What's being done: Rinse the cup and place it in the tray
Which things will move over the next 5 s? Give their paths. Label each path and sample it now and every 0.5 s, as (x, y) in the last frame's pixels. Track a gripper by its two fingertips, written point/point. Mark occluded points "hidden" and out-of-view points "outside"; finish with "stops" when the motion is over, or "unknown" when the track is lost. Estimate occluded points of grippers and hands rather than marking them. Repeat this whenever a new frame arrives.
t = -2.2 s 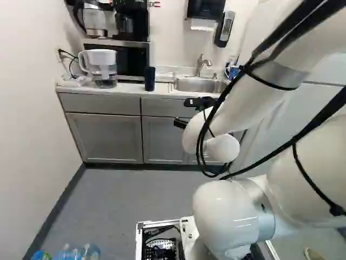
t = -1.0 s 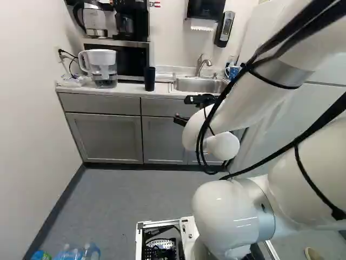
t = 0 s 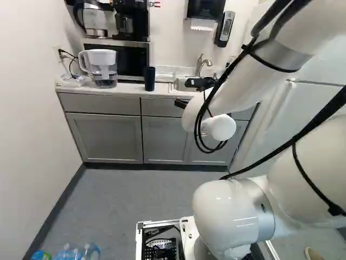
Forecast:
black robot gripper: (176, 101)/(201, 103) (176, 93)/(202, 95) (176, 86)/(201, 89) (175, 82)/(201, 84) (175, 78)/(201, 80) (175, 74)/(201, 76) (177, 71)/(202, 72) (178, 67)/(204, 69) (180, 63)/(206, 64) (183, 58)/(208, 59) (183, 56)/(209, 58)

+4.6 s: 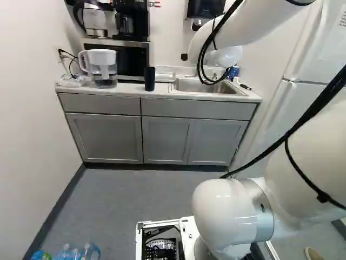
dark blue cup: (150, 79) (150, 79) (145, 80) (140, 82) (137, 85) (135, 87) (131, 89) (128, 90) (125, 90) stops

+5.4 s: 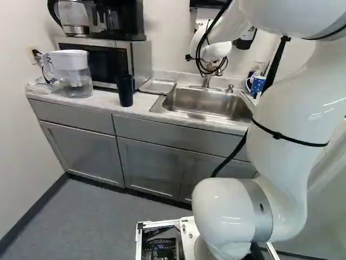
black robot gripper: (188, 57)/(209, 60) (188, 58)/(209, 60) (189, 58)/(209, 60) (189, 57)/(209, 59) (188, 56)/(209, 58) (188, 54)/(208, 57) (184, 54)/(205, 57) (181, 58)/(203, 60) (183, 65)/(206, 67) (187, 72)/(211, 74) (191, 79)/(216, 81)

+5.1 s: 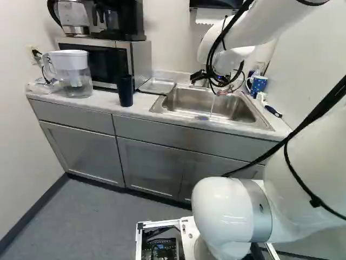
black robot gripper: (192, 81)/(217, 83) (194, 81)/(219, 83) (191, 81)/(216, 83) (183, 81)/(209, 83) (175, 81)/(200, 83) (166, 82)/(191, 84) (156, 83)/(182, 84) (146, 83)/(173, 84) (135, 84)/(162, 85) (124, 85)/(152, 86) (115, 86)/(143, 86)

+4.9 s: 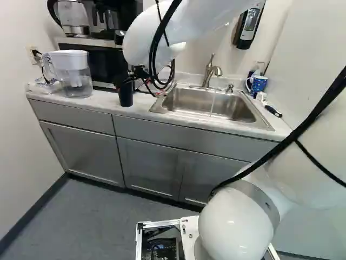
black robot gripper: (116, 86)/(143, 86) (111, 86)/(139, 86) (111, 85)/(139, 85) (109, 86)/(138, 86) (108, 87)/(136, 87) (107, 89)/(136, 88) (107, 91)/(136, 90) (107, 93)/(136, 92) (107, 92)/(135, 91) (109, 90)/(135, 90) (115, 89)/(133, 89)

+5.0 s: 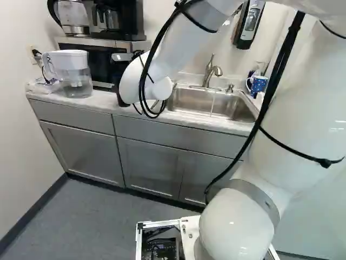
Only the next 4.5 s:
dark blue cup: (124, 90) (133, 83) (142, 76) (151, 74) (160, 73) (169, 73) (178, 73) (185, 75) (189, 80) (192, 86)
black robot gripper: (115, 89)/(133, 89) (123, 82)/(142, 82) (132, 75)/(150, 75) (142, 72)/(159, 73) (151, 71)/(169, 72) (160, 71)/(178, 72) (169, 71)/(186, 72) (176, 73)/(193, 74) (180, 79)/(197, 80) (183, 85)/(200, 86)

